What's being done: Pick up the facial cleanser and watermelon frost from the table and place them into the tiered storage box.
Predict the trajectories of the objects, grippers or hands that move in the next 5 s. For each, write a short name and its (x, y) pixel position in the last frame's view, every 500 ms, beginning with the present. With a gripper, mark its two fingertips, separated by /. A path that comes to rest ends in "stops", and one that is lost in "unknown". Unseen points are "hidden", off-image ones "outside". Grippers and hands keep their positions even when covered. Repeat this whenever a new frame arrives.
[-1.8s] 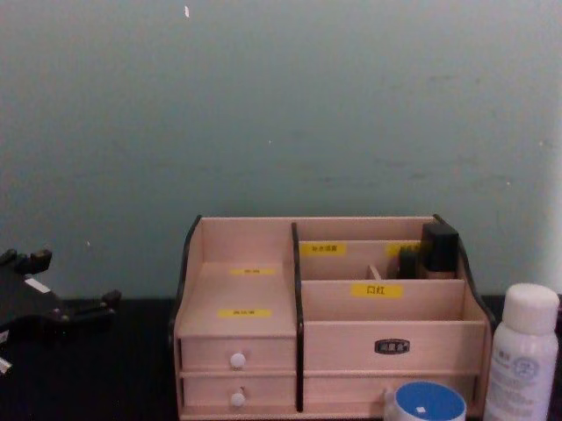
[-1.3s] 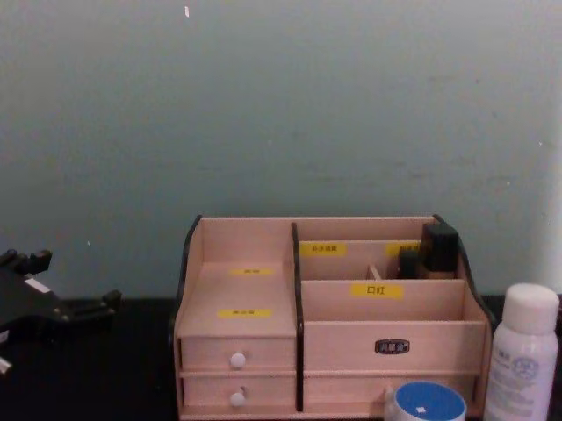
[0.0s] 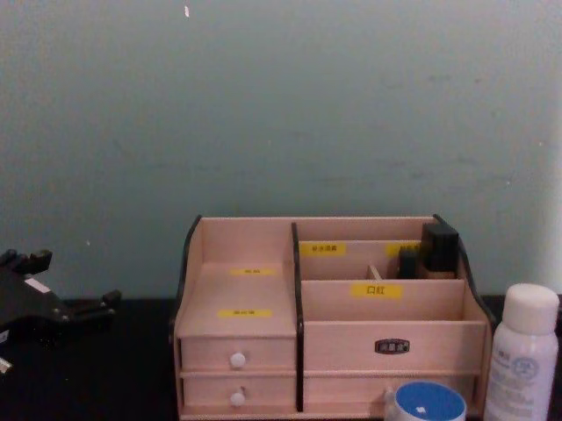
white spray bottle: (522, 371) (522, 371) (522, 371) (522, 371) (522, 371) (522, 371) (522, 371) (522, 371) (518, 373) (521, 336) (508, 276)
robot's right gripper: (548, 304)/outside (555, 317)/outside outside outside (527, 375)/outside (499, 372)/(549, 338) (491, 377)/(541, 342) (494, 374)/(538, 343) (500, 368)/(531, 347) (508, 344)/(538, 325) (506, 248)/(535, 236)

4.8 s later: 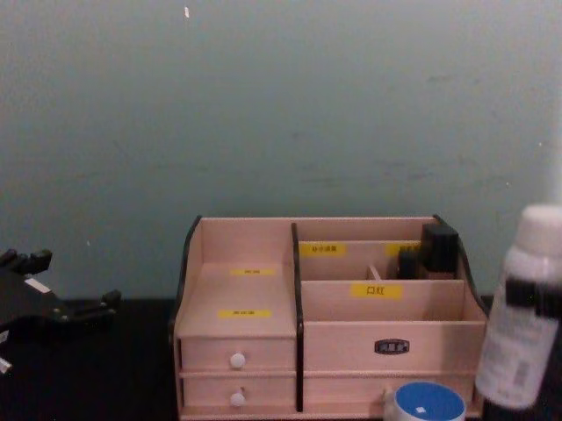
white spray bottle: (524, 307) (485, 230) (420, 190) (381, 187) (364, 191) (355, 198) (354, 209) (353, 229) (353, 246) (352, 251) (344, 257)
robot's right gripper: (514, 288)/(544, 273) (470, 213)/(500, 203) (405, 176)/(434, 167) (364, 172)/(392, 165) (347, 176)/(375, 168) (341, 185)/(370, 177) (339, 197)/(368, 188) (337, 217)/(366, 208) (337, 234)/(365, 224) (336, 238)/(364, 227) (329, 240)/(373, 224)

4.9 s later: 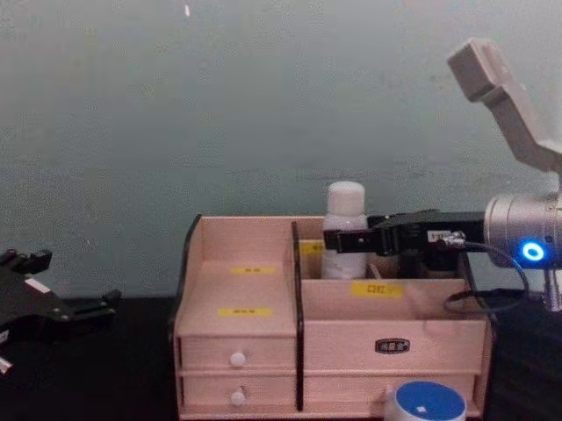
robot's right gripper: (330, 240)/(372, 224) (328, 240)/(375, 223) (345, 231)/(392, 213) (383, 273)/(428, 249) (424, 358)/(461, 319) (440, 419)/(472, 365) outside/(481, 387) outside/(471, 390) outside/(458, 383) outside/(449, 381) outside/(446, 388)

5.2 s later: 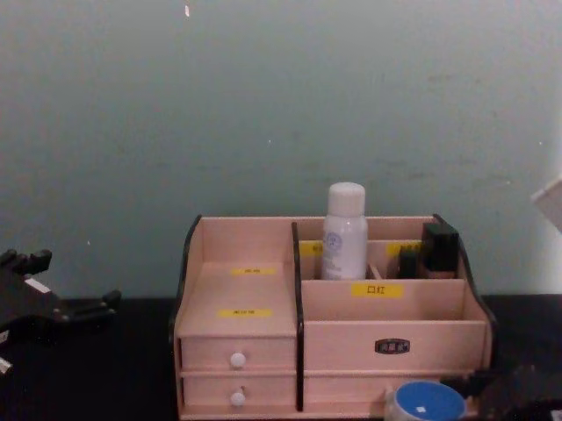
clear jar with blue lid: (426, 416) (426, 416) (426, 416) (427, 414) (419, 378) (403, 320) (359, 281) (307, 256) (271, 246) (260, 260) (251, 273)
robot's right gripper: outside/(446, 388) outside/(447, 387) outside/(441, 393) outside/(441, 393) (416, 394)/(442, 362) (394, 310)/(422, 282) (342, 265)/(371, 241) (285, 237)/(315, 215) (244, 237)/(276, 217) (235, 256)/(268, 238) (234, 263)/(267, 244)

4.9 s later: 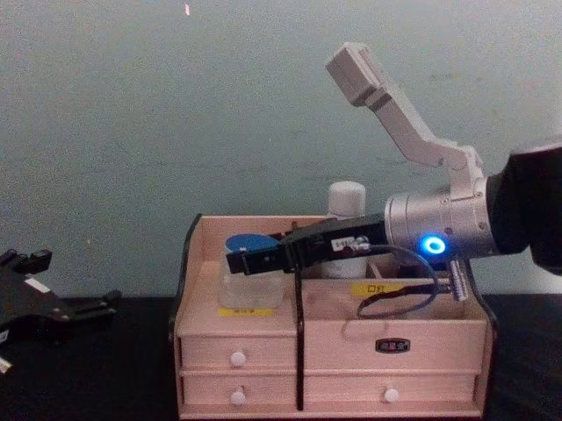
robot's right gripper: (234, 263)/(267, 245) (232, 263)/(269, 243) (229, 266)/(274, 241) (228, 237)/(273, 215) (249, 169)/(296, 154) (350, 136)/(399, 123) (453, 163)/(509, 150) (524, 204)/outside (536, 279)/outside (523, 306)/outside (524, 305)/outside

